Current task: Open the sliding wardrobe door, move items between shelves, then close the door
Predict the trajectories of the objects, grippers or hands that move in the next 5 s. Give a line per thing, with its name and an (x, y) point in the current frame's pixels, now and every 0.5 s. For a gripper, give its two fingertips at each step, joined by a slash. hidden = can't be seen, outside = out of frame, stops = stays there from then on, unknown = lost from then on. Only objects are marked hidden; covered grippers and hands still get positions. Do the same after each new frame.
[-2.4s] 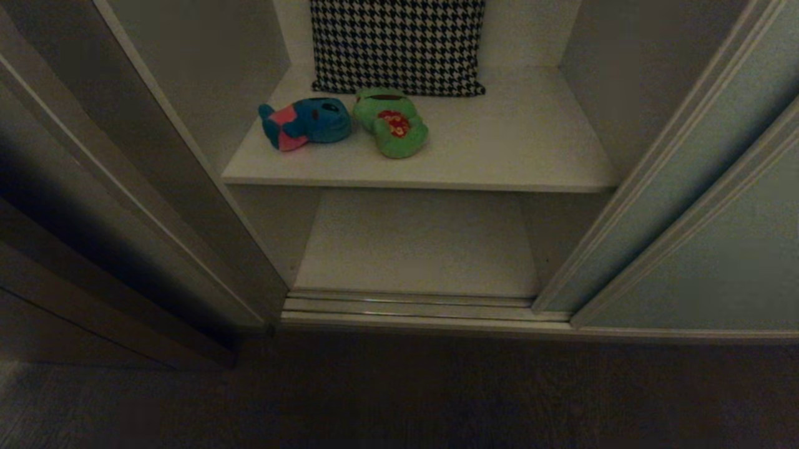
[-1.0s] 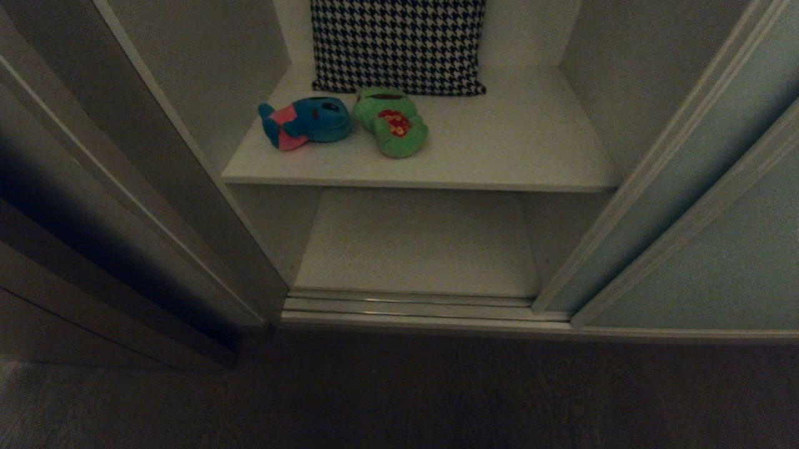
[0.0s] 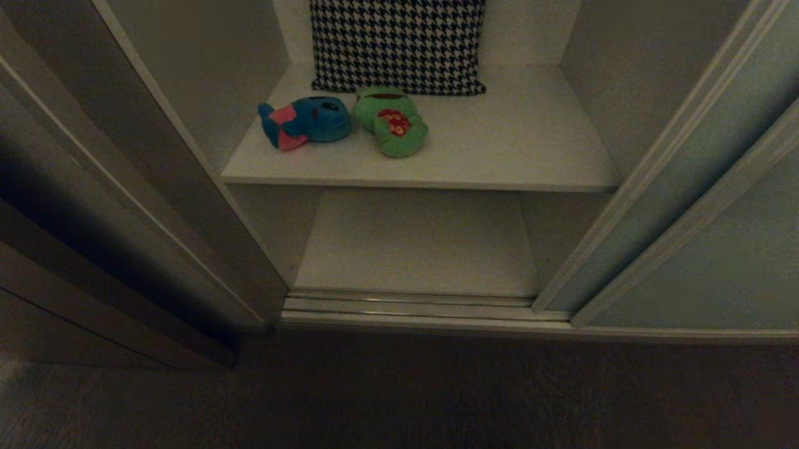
pale green sliding wardrobe door: (717, 247) (717, 247) (717, 247) (717, 247) (717, 247) (717, 247) (708, 223) (686, 196) (660, 175) (629, 165) (608, 159)
robot's right gripper: outside outside outside outside outside outside (753, 113)/(754, 114) (685, 122)/(686, 122) outside outside outside

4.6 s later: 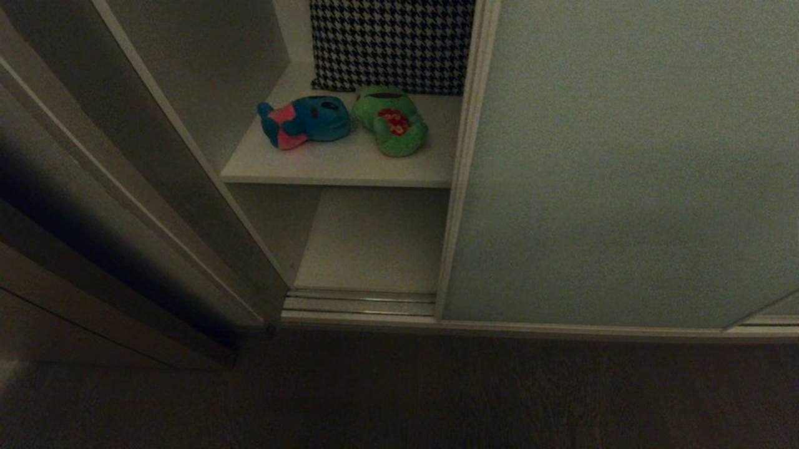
pale green sliding wardrobe door: (623, 163) (605, 159) (593, 157) (587, 155) (587, 155) (587, 155) (587, 155) (587, 155) (585, 154) (582, 154) (570, 152)

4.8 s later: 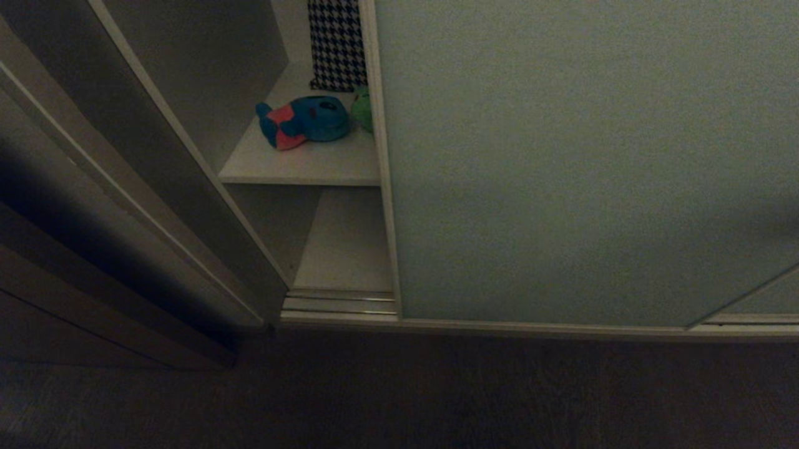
pale green sliding wardrobe door: (579, 153) (556, 149) (526, 145) (499, 142) (472, 138) (446, 135) stops

